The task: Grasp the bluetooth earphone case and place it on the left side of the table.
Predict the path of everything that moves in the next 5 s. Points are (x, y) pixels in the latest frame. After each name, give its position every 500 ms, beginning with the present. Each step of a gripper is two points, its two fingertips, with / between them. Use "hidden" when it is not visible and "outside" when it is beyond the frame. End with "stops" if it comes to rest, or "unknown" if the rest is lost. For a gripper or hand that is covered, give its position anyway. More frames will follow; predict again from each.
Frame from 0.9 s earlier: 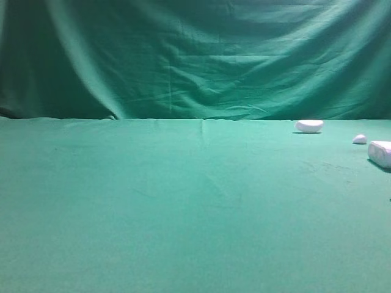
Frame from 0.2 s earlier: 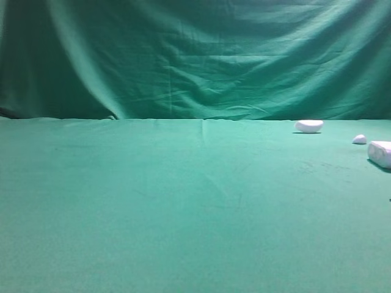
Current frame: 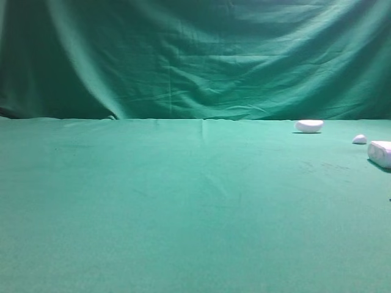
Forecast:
white earphone case: (385, 154) (385, 154) (385, 154) (385, 154) (385, 154) (385, 151) (385, 131) (315, 128) (181, 138) (46, 149) (41, 150)
black robot gripper: outside outside outside outside outside (359, 138)/(390, 138) (361, 133)/(390, 133) (291, 136)/(325, 135) (156, 147)/(199, 143) (21, 158)/(72, 152) outside

